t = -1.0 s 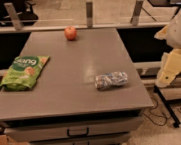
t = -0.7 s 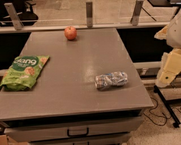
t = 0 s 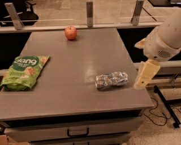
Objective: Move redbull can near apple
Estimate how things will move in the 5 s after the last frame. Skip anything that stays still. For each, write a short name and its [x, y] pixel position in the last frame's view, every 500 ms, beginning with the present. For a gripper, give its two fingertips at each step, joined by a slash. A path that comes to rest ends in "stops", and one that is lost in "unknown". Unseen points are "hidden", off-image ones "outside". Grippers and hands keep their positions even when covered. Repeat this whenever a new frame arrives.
crumpled silver Red Bull can: [111, 80] [111, 80] [111, 80] [110, 73] [111, 65] [114, 58] [117, 51] [113, 45] [110, 39] [103, 35] [96, 34]
white robot gripper with yellow fingers: [137, 88]/[135, 46] [123, 90]/[122, 54] [115, 90]/[113, 61] [111, 81]/[109, 66] [111, 73]/[111, 60] [114, 66]/[113, 53] [116, 59]/[116, 46] [113, 52]/[113, 40] [109, 46]/[110, 35] [103, 41]/[104, 30] [96, 40]/[97, 30]

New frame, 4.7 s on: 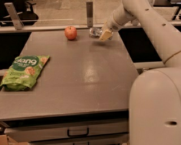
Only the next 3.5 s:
crumpled silver Red Bull can: [101, 34] [94, 34] [90, 35] [88, 35] [88, 36] stops
white robot gripper with yellow fingers: [101, 40]/[102, 29] [94, 41]/[95, 30] [90, 42]/[91, 31] [89, 41]/[89, 30] [89, 44]/[89, 25] [92, 46]/[93, 19] [101, 41]/[106, 14] [124, 31]/[130, 3]

